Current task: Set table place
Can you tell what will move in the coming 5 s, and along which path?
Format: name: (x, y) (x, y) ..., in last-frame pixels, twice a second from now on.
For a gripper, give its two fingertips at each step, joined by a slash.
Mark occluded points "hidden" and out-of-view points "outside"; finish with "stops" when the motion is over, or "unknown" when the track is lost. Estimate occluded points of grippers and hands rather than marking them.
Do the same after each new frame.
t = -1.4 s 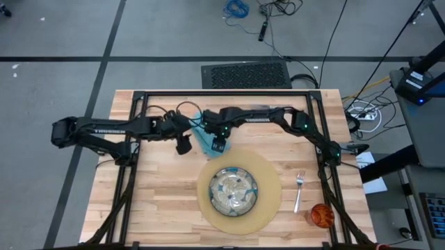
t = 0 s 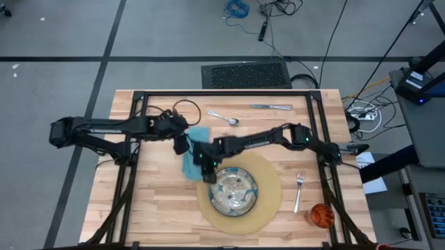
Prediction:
teal cloth napkin: (196, 153) (196, 155) (197, 156) (197, 157) (188, 167) (185, 177) (182, 187) (180, 197) stops
robot's left gripper: (184, 126)/(188, 134) (188, 132)/(191, 138) (195, 146)/(196, 152) (192, 153)/(192, 159) (183, 162)/(183, 168) (178, 176)/(178, 183) (175, 191)/(175, 199) (178, 190)/(178, 197) (185, 180)/(185, 187) (190, 169)/(191, 177) (193, 165)/(194, 173)
robot's right gripper: (202, 173)/(202, 167) (199, 168)/(199, 161) (207, 163)/(207, 155) (212, 163)/(213, 154) (221, 162)/(221, 153) (232, 154)/(234, 145) (242, 150)/(244, 142) (246, 147)/(248, 139) (265, 146)/(268, 138) (300, 168)/(304, 162) (325, 199)/(330, 193)

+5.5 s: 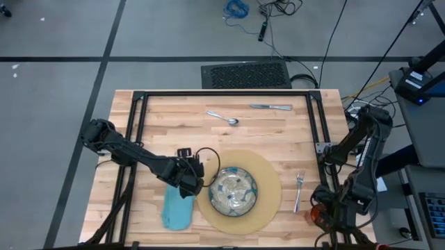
orange translucent cup: (321, 216) (321, 216) (321, 216) (321, 216) (321, 216) (321, 215) (311, 197) (298, 174) (284, 152) (269, 134) (253, 115)
robot's left gripper: (195, 166)/(195, 173) (197, 168)/(197, 175) (198, 169)/(199, 177) (199, 170)/(199, 178) (200, 171)/(200, 178) (200, 171)/(200, 178) (200, 171)/(200, 179) (200, 170)/(200, 178) (202, 171)/(202, 179) stops
robot's right gripper: (325, 218)/(330, 212) (325, 216)/(329, 210) (324, 213)/(328, 207) (328, 210)/(332, 204) (327, 211)/(331, 205) (325, 210)/(327, 206) (316, 204)/(316, 204) (307, 177)/(307, 177) (294, 142)/(294, 142) (274, 117)/(274, 117) (249, 103)/(249, 103)

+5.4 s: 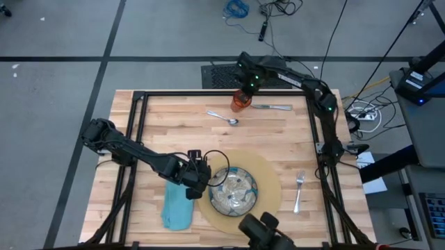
robot's left gripper: (205, 170)/(205, 178) (206, 169)/(206, 177) (207, 169)/(207, 177) (207, 169)/(207, 177) (207, 169)/(207, 176) (206, 167)/(206, 175) (202, 162)/(203, 169) (209, 162)/(209, 169) (209, 162)/(210, 169) (209, 167)/(209, 174) (208, 169)/(208, 177)
robot's right gripper: (245, 96)/(245, 96) (246, 95)/(246, 95) (245, 96)/(245, 96) (244, 97)/(244, 97) (241, 98)/(244, 95) (255, 95)/(259, 91) (279, 127)/(285, 123) (291, 166)/(298, 164) (296, 192)/(303, 191) (294, 195)/(300, 194) (294, 195)/(295, 195)

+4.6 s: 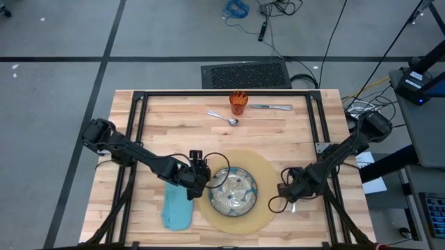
silver fork: (296, 191) (294, 191) (292, 181) (285, 178) (259, 175) (223, 179) (199, 190) (185, 190) (185, 191) (184, 194) (184, 196)
robot's left gripper: (208, 168)/(208, 175) (208, 169)/(208, 177) (208, 171)/(207, 179) (203, 162)/(203, 170) (190, 144)/(192, 152) (174, 133)/(177, 141) (165, 124)/(168, 132) (154, 113)/(158, 121) (144, 102)/(149, 110) stops
robot's right gripper: (292, 196)/(299, 195) (294, 195)/(295, 195) (294, 187)/(294, 187) (284, 185)/(284, 185) (261, 179)/(261, 179) (226, 186)/(226, 186) (199, 195)/(199, 195) (185, 194)/(185, 194) (185, 195)/(185, 195) (183, 201)/(183, 201) (182, 201)/(184, 201)

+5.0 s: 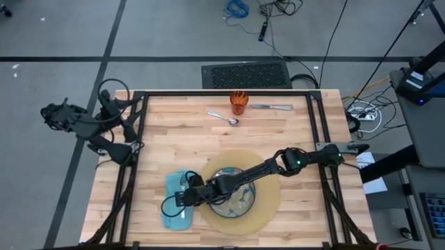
robot's left gripper: (143, 102)/(147, 110) (143, 102)/(147, 110) (145, 108)/(150, 116) (160, 117)/(165, 124) (183, 116)/(187, 122) (190, 113)/(194, 119) (194, 112)/(197, 118) (193, 113)/(197, 119) (198, 117)/(200, 124) (213, 111)/(214, 118) (214, 112)/(215, 118)
robot's right gripper: (182, 201)/(184, 201) (180, 203)/(183, 203) (188, 191)/(192, 189) (222, 174)/(225, 171) (230, 160)/(233, 157) (217, 176)/(220, 173) (200, 195)/(202, 190) (247, 155)/(249, 152) (269, 143)/(270, 140) (275, 149)/(275, 146) (275, 157)/(275, 154)

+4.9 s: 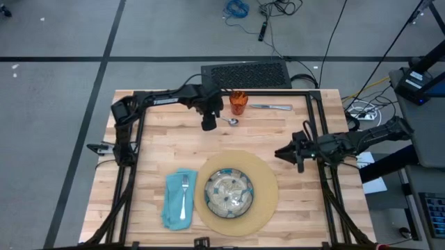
orange translucent cup: (238, 103) (240, 102) (241, 101) (243, 103) (244, 103) (244, 103) (244, 103) (244, 103) (248, 105) (253, 106) (255, 106)
robot's left gripper: (212, 112)/(213, 118) (218, 111)/(218, 117) (222, 115)/(223, 121) (222, 116)/(222, 122) (221, 117)/(221, 123) (225, 110)/(226, 117) (212, 105)/(214, 110) (208, 114)/(211, 118) (211, 119)/(213, 125) (215, 119)/(216, 124) (217, 112)/(218, 118)

